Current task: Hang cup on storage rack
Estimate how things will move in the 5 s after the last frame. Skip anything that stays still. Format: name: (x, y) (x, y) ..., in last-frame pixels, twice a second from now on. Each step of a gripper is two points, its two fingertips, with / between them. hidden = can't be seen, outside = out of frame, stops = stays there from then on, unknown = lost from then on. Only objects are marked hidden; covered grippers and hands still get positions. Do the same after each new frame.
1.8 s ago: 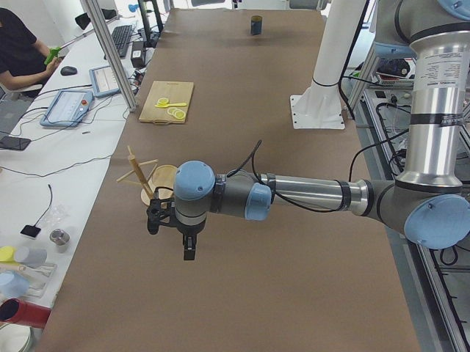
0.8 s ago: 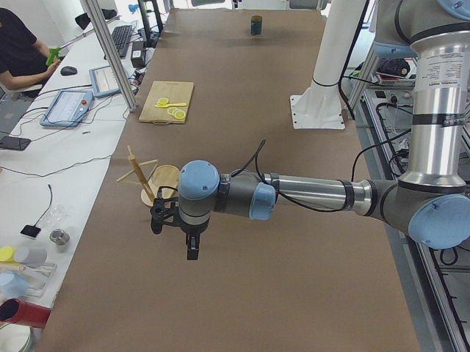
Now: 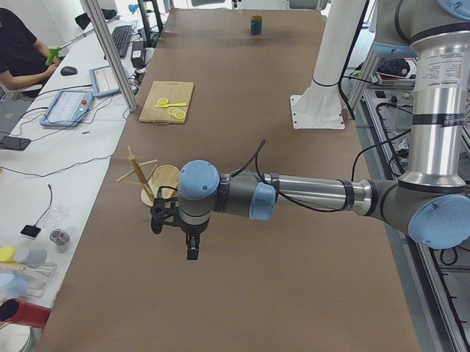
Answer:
dark teal cup with yellow interior: (256, 25) (256, 25) (256, 25) (256, 25) (256, 25) (256, 25) (256, 25) (246, 21) (233, 16) (219, 30) (205, 46)
robot's right gripper: (236, 9)/(240, 3) (246, 10)/(251, 4) (255, 13)/(259, 8) (255, 16)/(260, 11) (255, 17)/(259, 12) (254, 19)/(257, 14) (255, 20)/(257, 17) (252, 19)/(252, 18) (231, 10)/(231, 9) (208, 11)/(208, 11) (196, 37)/(195, 37)

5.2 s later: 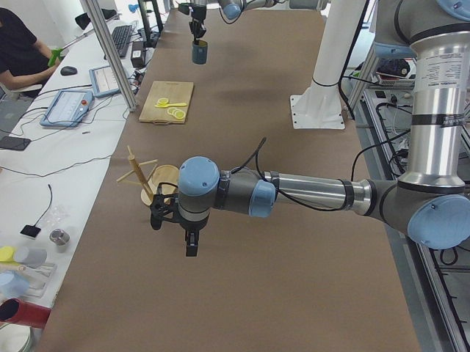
dark teal cup with yellow interior: (200, 52) (207, 71) (216, 84) (225, 94) (227, 98) (228, 102) stops
robot's left gripper: (190, 250)/(192, 222) (191, 252)/(192, 224) (192, 251)/(193, 223) (193, 252)/(194, 224) (194, 254)/(194, 226) (194, 255)/(194, 227) (194, 256)/(194, 228) (194, 256)/(194, 228) (189, 228)/(192, 201) (182, 163)/(192, 138) (179, 129)/(195, 111)
robot's right gripper: (197, 48)/(196, 48) (207, 74)/(206, 74) (214, 84)/(213, 84) (219, 89)/(218, 89) (224, 95)/(224, 95) (225, 96)/(224, 96) (228, 98)/(221, 97) (231, 94)/(214, 89) (219, 79)/(203, 73) (205, 58)/(192, 51) (202, 44)/(194, 36)

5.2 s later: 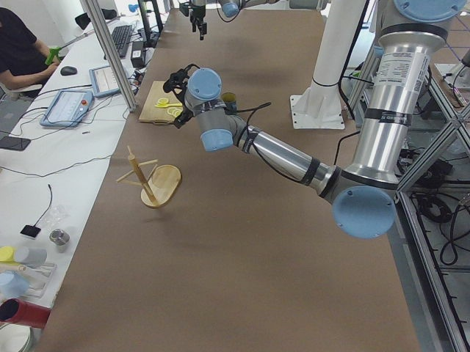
dark teal cup with yellow interior: (229, 105) (229, 105) (229, 105) (229, 105) (229, 105) (229, 105) (227, 101) (221, 92) (214, 83) (194, 76) (174, 70)
robot's left gripper: (181, 124)/(198, 108) (196, 119)/(212, 108) (217, 113)/(231, 102) (229, 111)/(241, 101) (230, 115)/(242, 105) (231, 114)/(242, 104) (235, 110)/(241, 105) (237, 101)/(239, 99) (225, 86)/(227, 83) (201, 68)/(202, 64) (187, 63)/(187, 59)

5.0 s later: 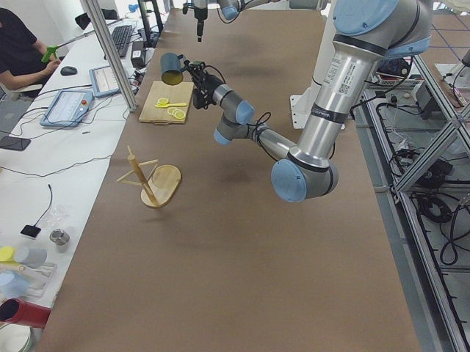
dark teal cup with yellow interior: (172, 69) (162, 89) (150, 102) (138, 114) (132, 123) (129, 129) (126, 135) (126, 140) (127, 143) (128, 147) (130, 150)
robot's left gripper: (186, 65)/(186, 61) (175, 86)/(174, 83) (161, 100)/(160, 98) (150, 110)/(148, 108) (143, 114)/(141, 112) (138, 121)/(137, 118) (137, 126)/(136, 124) (138, 132)/(137, 130) (140, 137)/(138, 135) (141, 139)/(139, 137) (142, 141)/(140, 139)

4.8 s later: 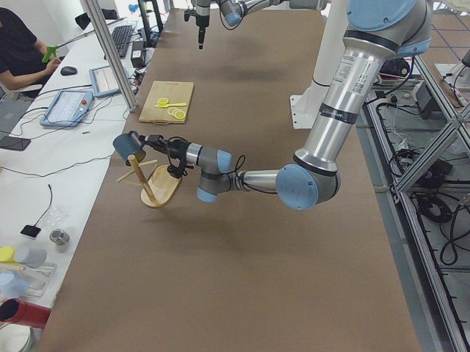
robot's left gripper: (141, 140)/(139, 138) (143, 144)/(140, 140) (148, 145)/(141, 136) (154, 138)/(147, 128) (161, 123)/(157, 109) (161, 98)/(163, 77) (146, 94)/(156, 66) (112, 127)/(121, 94) (84, 202)/(95, 172) (84, 232)/(100, 204) (143, 262)/(152, 234)
robot's right gripper: (201, 50)/(202, 43) (201, 50)/(202, 43) (201, 50)/(202, 43) (202, 50)/(203, 44) (206, 48)/(208, 42) (210, 38)/(213, 31) (214, 22)/(217, 15) (220, 14)/(222, 8) (223, 14)/(225, 8) stops

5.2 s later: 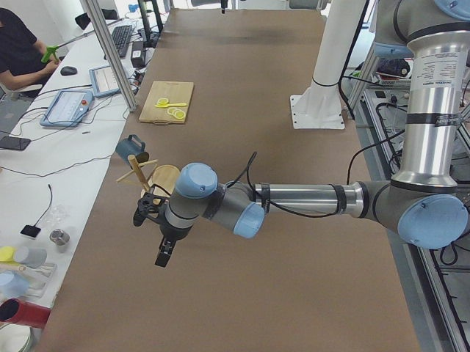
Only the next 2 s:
robot's left gripper: (158, 262)/(168, 235) (187, 248)/(196, 223) (202, 260)/(208, 234) (206, 256)/(211, 230) (205, 251)/(211, 225)

